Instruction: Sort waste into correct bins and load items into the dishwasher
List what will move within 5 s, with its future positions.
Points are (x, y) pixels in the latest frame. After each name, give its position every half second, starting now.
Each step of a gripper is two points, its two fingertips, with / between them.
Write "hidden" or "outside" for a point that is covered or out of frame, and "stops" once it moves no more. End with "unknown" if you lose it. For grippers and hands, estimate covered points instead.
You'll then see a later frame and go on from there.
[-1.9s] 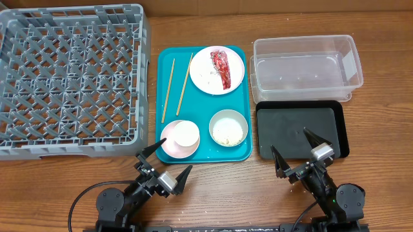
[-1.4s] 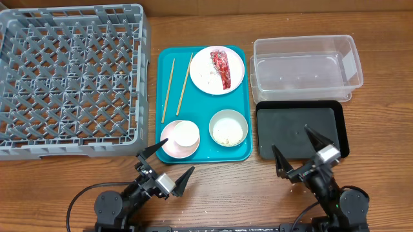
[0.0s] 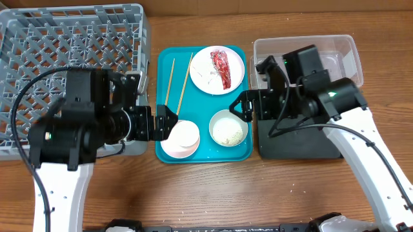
white cup: (186, 133) (186, 133) (186, 133) (186, 133) (191, 130) (196, 107) (196, 120) (195, 120) (176, 106) (131, 113) (80, 126)
robot's left gripper: (143, 120)/(176, 120) (106, 138)/(144, 125) (99, 146)/(138, 132) (99, 146)/(138, 132) (100, 140)/(139, 126) (151, 110)/(174, 108) (176, 105)/(178, 112) (195, 117)/(193, 126) (174, 108)/(181, 110) (70, 127)/(90, 112) (67, 133)/(85, 118)
robot's right gripper: (231, 109)/(256, 106) (198, 132)/(215, 128) (194, 132)/(203, 130) (193, 129)/(200, 128) (202, 132)/(202, 132) (213, 101)/(213, 101) (209, 109)/(209, 109) (208, 104)/(208, 104) (222, 99)/(226, 78) (245, 114)/(270, 116) (238, 123)/(266, 125)

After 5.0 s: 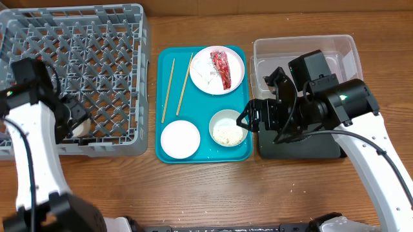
grey bowl: (228, 128) (228, 128) (228, 128) (228, 128) (231, 128) (226, 123) (256, 122) (281, 120) (289, 117) (288, 119) (283, 116)
white rice: (228, 131) (228, 131) (228, 131) (228, 131) (231, 131) (226, 127) (261, 130) (289, 136) (298, 138) stops
robot's left gripper: (67, 133)/(85, 118) (71, 140)/(96, 119) (82, 98)/(119, 88) (81, 117)/(122, 109) stops
robot's right gripper: (238, 123)/(266, 125) (238, 121)/(266, 123) (211, 134)/(237, 130) (202, 125)/(218, 121) (214, 131)/(214, 131) (207, 122)/(207, 122) (248, 103)/(248, 103) (280, 114)/(280, 114) (294, 109)/(294, 109) (292, 112)/(292, 112) (287, 110)/(287, 111)

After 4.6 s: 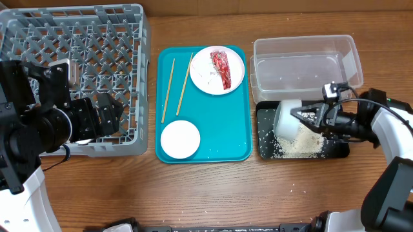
grey bowl: (287, 119) (281, 115) (254, 125) (232, 133) (219, 135) stops
red wrapper: (221, 68) (221, 68) (221, 68) (221, 68) (221, 68) (222, 68) (222, 67) (226, 51) (267, 48) (282, 67) (283, 75)
robot's right gripper: (291, 112)/(291, 112) (285, 110)/(285, 110) (269, 124)/(269, 125) (217, 134)/(217, 134) (207, 128)/(225, 119) (210, 79)/(227, 76) (219, 79)/(231, 76) (227, 81)/(227, 81) (272, 64)/(272, 64) (250, 72)/(276, 71) (199, 74)/(219, 66)

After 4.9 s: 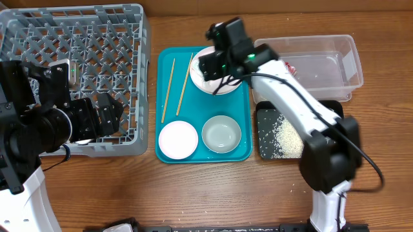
crumpled white napkin: (205, 70) (206, 68) (230, 44) (273, 76) stops
robot's right gripper: (201, 68)/(222, 61) (211, 81)/(211, 81) (242, 53)/(242, 53) (268, 76)/(289, 78) (257, 68)/(290, 64) (268, 107)/(300, 99) (284, 102)/(321, 93) (308, 95)/(356, 76) (288, 132)/(324, 119) (291, 136)/(325, 128) (290, 135)/(324, 127)

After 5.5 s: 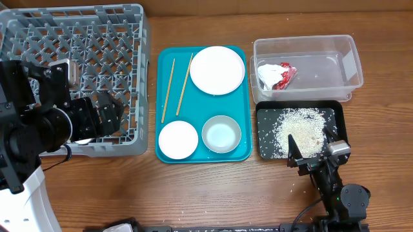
wooden chopstick: (185, 84) (185, 84) (185, 84) (183, 84) (179, 84) (160, 82) (136, 79) (112, 76) hidden hidden hidden
robot's left gripper: (84, 115)/(124, 106) (135, 96)/(172, 85) (177, 86)/(200, 86) (167, 98)/(184, 98) (173, 100)/(181, 101) (175, 106)/(176, 106) (147, 82)/(147, 82) (114, 93)/(114, 93) (126, 98)/(131, 97) (148, 76)/(168, 76) (163, 89)/(174, 89)

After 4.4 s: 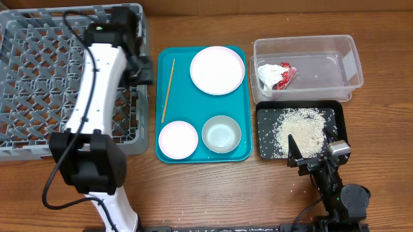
grey bowl: (221, 134) (221, 134) (221, 134) (221, 134) (221, 134) (221, 134) (221, 134) (221, 134) (221, 134) (198, 121) (159, 100)
wooden chopstick: (168, 91) (168, 91) (167, 91) (150, 87) (124, 80) (127, 88) stops
robot's left gripper: (132, 83)/(152, 81) (162, 83)/(176, 84) (168, 98)/(168, 98) (152, 68)/(152, 68) (123, 87)/(123, 87) (119, 79)/(131, 78) (130, 90)/(143, 90) (180, 127)/(195, 128) (199, 120)/(213, 122) (209, 131)/(209, 131) (129, 101)/(129, 101)

